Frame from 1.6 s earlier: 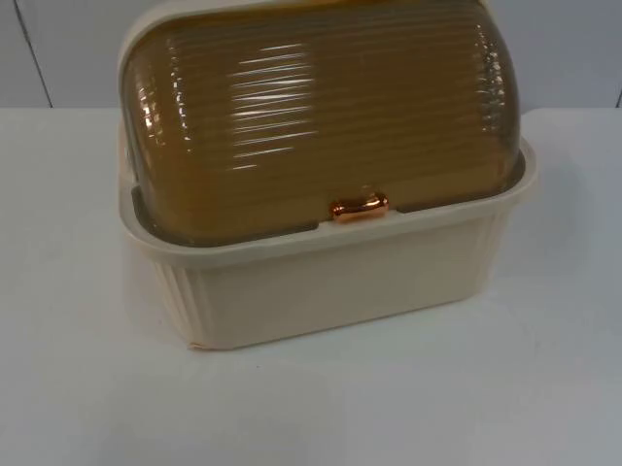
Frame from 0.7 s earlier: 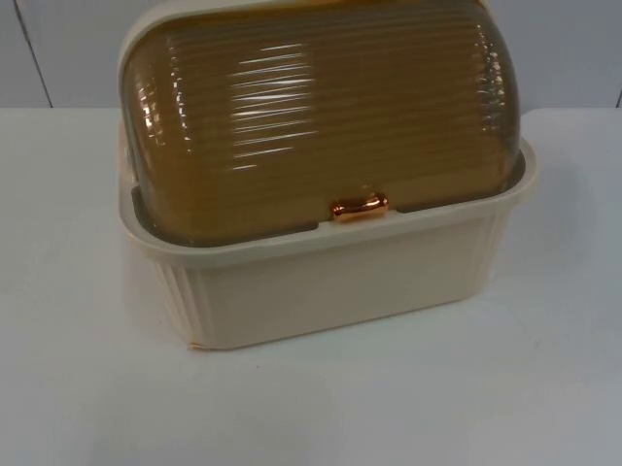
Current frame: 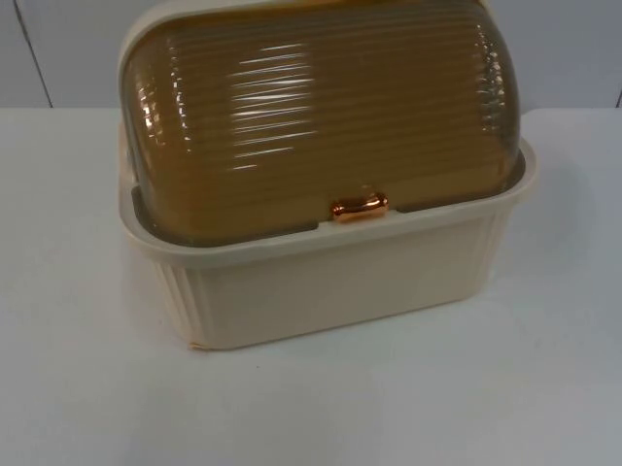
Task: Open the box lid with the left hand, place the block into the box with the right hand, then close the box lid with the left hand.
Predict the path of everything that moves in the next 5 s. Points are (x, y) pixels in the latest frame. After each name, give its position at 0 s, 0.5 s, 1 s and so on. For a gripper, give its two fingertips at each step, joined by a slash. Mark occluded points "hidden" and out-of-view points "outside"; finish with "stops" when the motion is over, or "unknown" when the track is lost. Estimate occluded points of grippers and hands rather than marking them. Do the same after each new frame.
left gripper: outside outside outside outside outside outside (358, 5)/(379, 181) (393, 89)/(420, 289) (397, 186)/(406, 249) (372, 198)/(378, 229) (357, 205)/(360, 217)

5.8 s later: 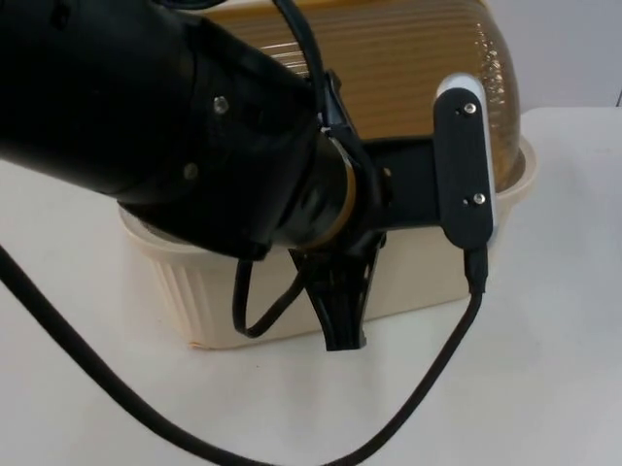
translucent amber ribbed box lid: (322, 116) (322, 110) (321, 100) (318, 67) (313, 42) stops
left gripper: (357, 206)/(359, 217) (354, 192)/(356, 204) (348, 175)/(349, 186) (341, 103)/(343, 115) (322, 29)/(326, 41) (297, 4)/(301, 14) outside outside outside outside outside

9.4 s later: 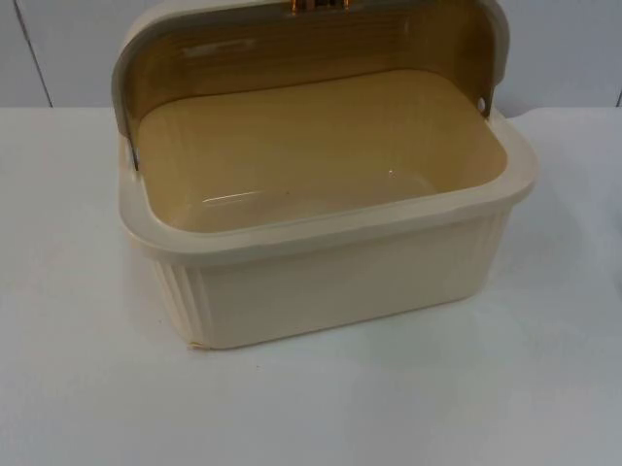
red block: hidden hidden hidden hidden hidden hidden (459, 22) (427, 54) (388, 109) (380, 176) hidden
right gripper: outside outside outside outside outside outside (439, 28)/(445, 16) (406, 68)/(413, 54) (365, 133)/(371, 116) (342, 170)/(347, 150) (339, 170)/(345, 148)

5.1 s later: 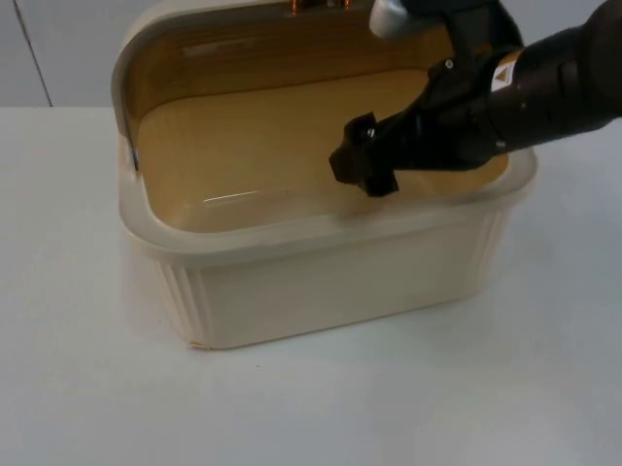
right gripper: (339, 170)/(346, 148) (387, 32)/(391, 19) outside outside outside outside outside outside outside outside outside

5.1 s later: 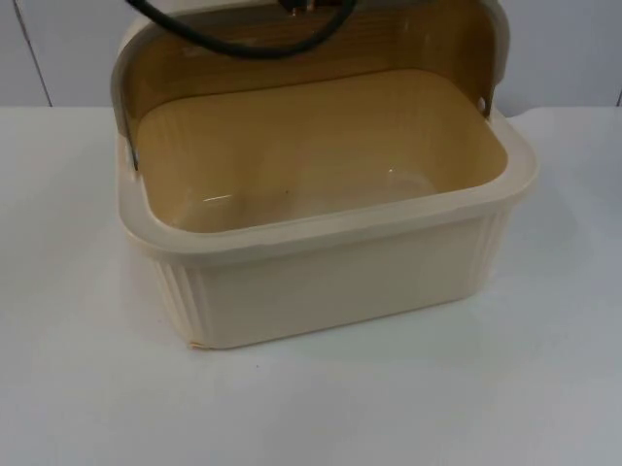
translucent amber ribbed box lid: (310, 39) (310, 39) (310, 39) (310, 39) (311, 39) (313, 40) (317, 76) (321, 112) stops
left gripper: outside outside outside outside outside (313, 10)/(318, 21) (338, 90)/(343, 102) (370, 150)/(376, 163) (410, 53)/(417, 68) outside outside

